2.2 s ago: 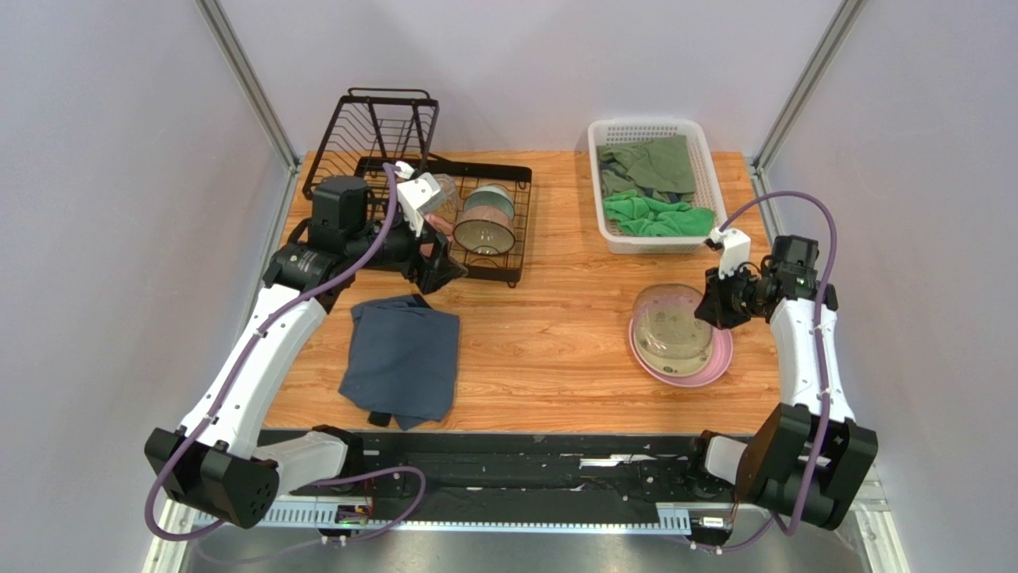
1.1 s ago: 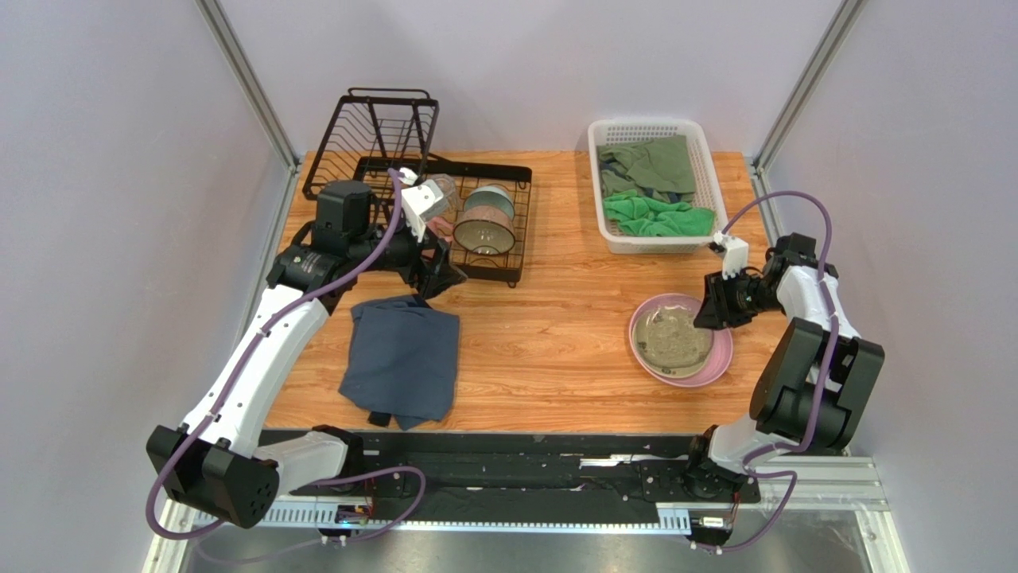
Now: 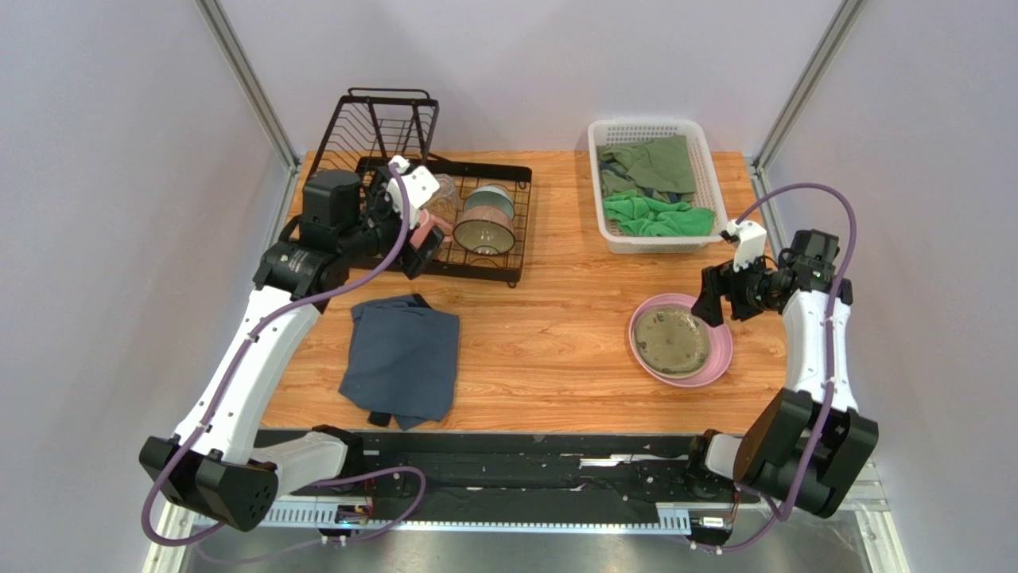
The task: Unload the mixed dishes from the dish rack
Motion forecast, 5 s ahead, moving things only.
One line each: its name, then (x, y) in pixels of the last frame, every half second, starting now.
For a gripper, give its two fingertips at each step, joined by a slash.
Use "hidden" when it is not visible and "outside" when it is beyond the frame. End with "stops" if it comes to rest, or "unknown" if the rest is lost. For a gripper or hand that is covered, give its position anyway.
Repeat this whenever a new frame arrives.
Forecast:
robot's left gripper: (410, 210)/(442, 248) (403, 174)/(432, 220) (405, 184)/(433, 229) (384, 190)/(421, 230) (361, 197)/(402, 232) (356, 203)/(397, 238) (354, 208)/(395, 242) stops
robot's right gripper: (692, 310)/(724, 296) (664, 302)/(698, 277) (596, 269)/(626, 237) (540, 247)/(568, 220) (507, 233)/(532, 208) (492, 240)/(513, 216) (492, 231)/(509, 213) (494, 224)/(503, 214) (497, 223)/(503, 215) stops

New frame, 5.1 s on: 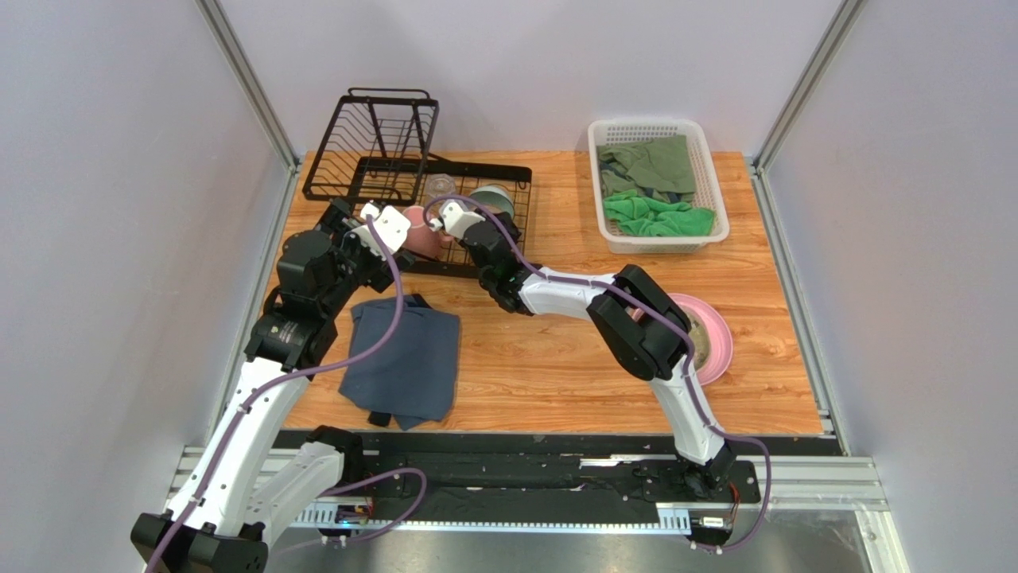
brown bowl with beige interior: (484, 231) (485, 229) (485, 228) (487, 222) (490, 215) (493, 220) (532, 245) (583, 283) (581, 300) (576, 286) (578, 285)
robot's left gripper: (350, 214)/(392, 247) (350, 214)/(392, 247) (350, 215)/(393, 247) (350, 214)/(392, 246) (348, 214)/(391, 246) (347, 215)/(391, 247) (359, 227)/(399, 262) (371, 241)/(406, 278) (373, 246)/(407, 283) stops
robot's right gripper: (501, 219)/(505, 215) (503, 218)/(505, 215) (501, 215)/(503, 212) (502, 209)/(504, 206) (503, 198)/(505, 196) (515, 196)/(518, 194) (565, 218)/(568, 216) (614, 274)/(617, 272) (603, 294)/(606, 292) (596, 276)/(599, 275) (600, 275)/(603, 273)

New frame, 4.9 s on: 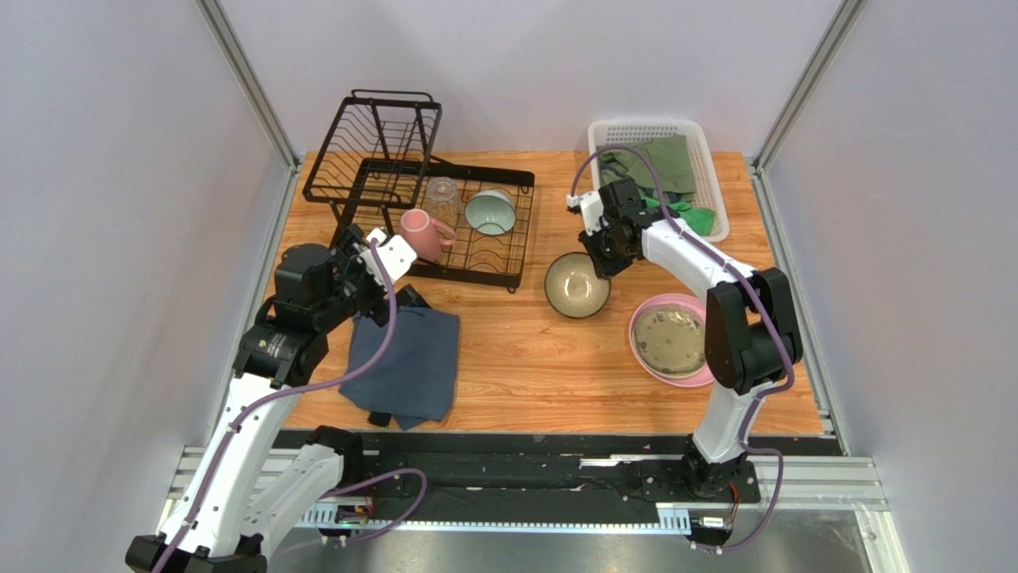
robot's right gripper: (599, 275)/(602, 273) (600, 276)/(603, 274) (599, 278)/(602, 276) (599, 279)/(604, 275) (600, 280)/(610, 274) (601, 282)/(620, 269) (578, 261)/(610, 233) (529, 223)/(562, 191) (498, 215)/(525, 186) (492, 212)/(511, 191) (498, 198)/(506, 189)

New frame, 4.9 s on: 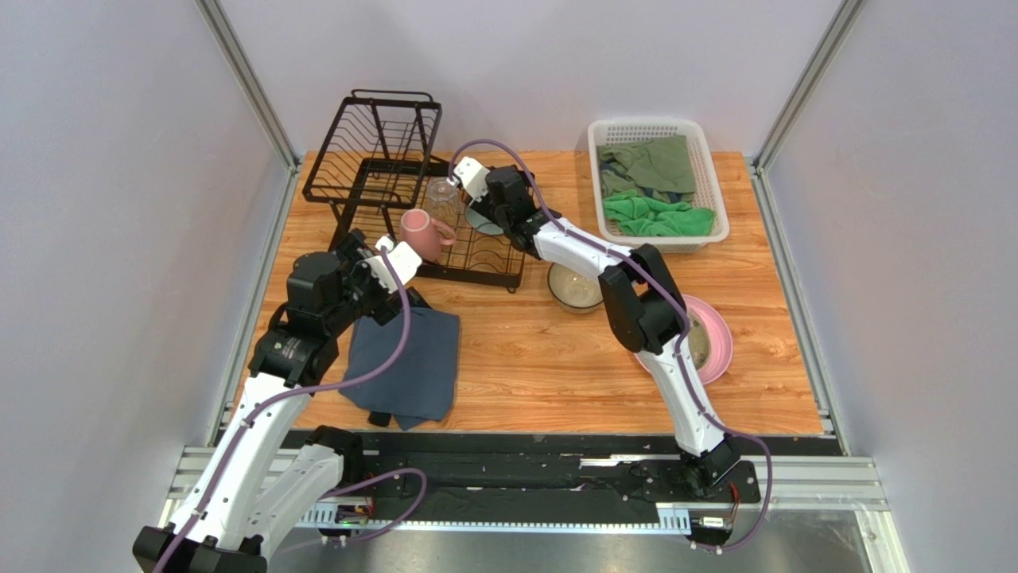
pale teal bowl: (490, 210) (490, 209) (491, 207) (491, 206) (491, 203) (492, 202) (495, 198) (514, 192) (559, 207) (582, 253) (578, 269)
robot's left gripper: (366, 247)/(400, 284) (366, 249)/(401, 286) (366, 247)/(401, 284) (365, 249)/(400, 285) (364, 249)/(399, 286) (364, 251)/(399, 287) (364, 251)/(399, 287) (362, 252)/(398, 288) (367, 261)/(401, 299) (375, 269)/(406, 308) (375, 273)/(406, 312)
robot's right gripper: (496, 203)/(507, 190) (503, 193)/(504, 192) (502, 195)/(503, 194) (502, 195)/(502, 194) (501, 194)/(502, 193) (503, 190)/(503, 189) (505, 188)/(506, 187) (526, 165)/(527, 164) (583, 191)/(584, 191) (603, 248)/(604, 247) (597, 265)/(598, 265)

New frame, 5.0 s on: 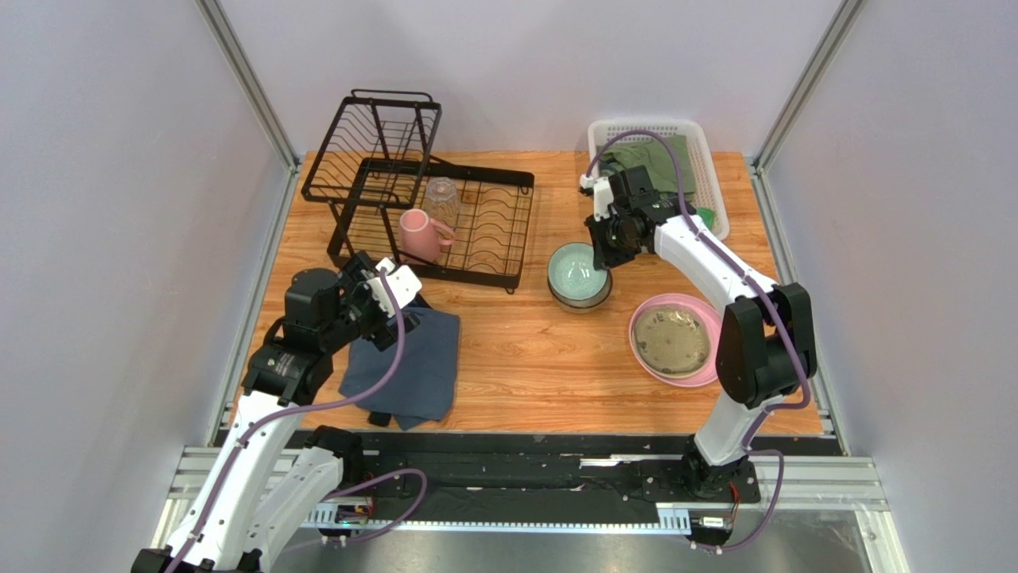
robot's right gripper: (597, 267)/(598, 266) (597, 273)/(599, 272) (599, 274)/(600, 273) (596, 275)/(603, 272) (597, 275)/(605, 271) (605, 266)/(615, 261) (600, 260)/(612, 254) (523, 215)/(559, 189) (486, 217)/(516, 191) (465, 216)/(489, 191) (451, 242)/(466, 214)

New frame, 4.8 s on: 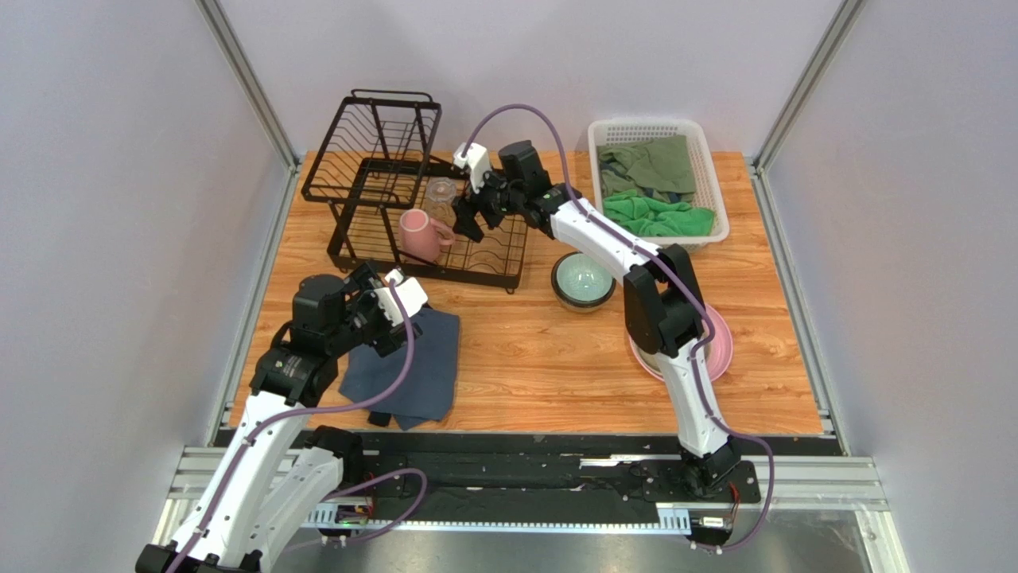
pink mug: (425, 236) (425, 236) (424, 236) (421, 236) (417, 236) (417, 238) (423, 238) (447, 230) (466, 232) (475, 230) (481, 214)
robot's right gripper: (455, 230)/(472, 203) (449, 255)/(461, 227) (446, 256)/(456, 228) (436, 256)/(444, 230) (431, 251)/(435, 235) (434, 244)/(436, 239) (442, 244)/(444, 239) (470, 232)/(472, 228) (486, 238)/(489, 234) (496, 238)/(498, 235) (496, 220)/(500, 217)

